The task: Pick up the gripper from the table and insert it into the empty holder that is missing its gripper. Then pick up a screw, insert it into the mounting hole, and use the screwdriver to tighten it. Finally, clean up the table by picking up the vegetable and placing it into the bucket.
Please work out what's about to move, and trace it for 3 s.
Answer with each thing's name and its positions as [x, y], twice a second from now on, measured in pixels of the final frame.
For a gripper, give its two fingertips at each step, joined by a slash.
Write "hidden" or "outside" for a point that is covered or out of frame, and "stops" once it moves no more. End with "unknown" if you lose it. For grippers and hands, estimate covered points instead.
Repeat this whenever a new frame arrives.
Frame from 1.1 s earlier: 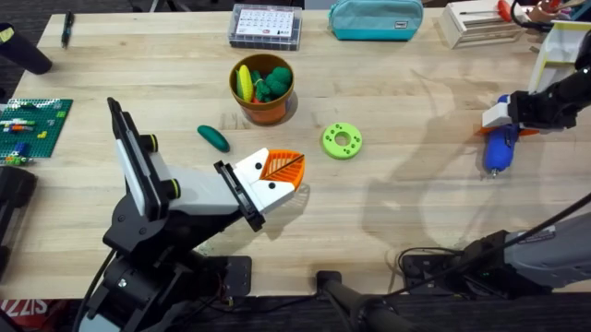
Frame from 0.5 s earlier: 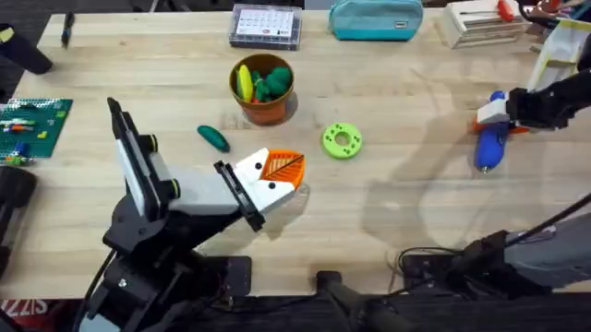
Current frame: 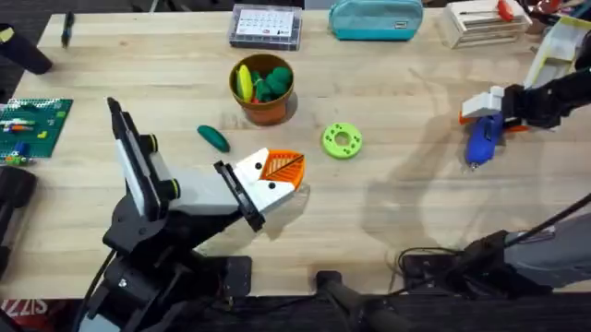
right gripper: [461, 121]/[502, 130] [463, 113]/[504, 130] [463, 109]/[505, 128] [459, 111]/[504, 127] [456, 114]/[500, 127] [465, 118]/[491, 127] [467, 119]/[489, 128]

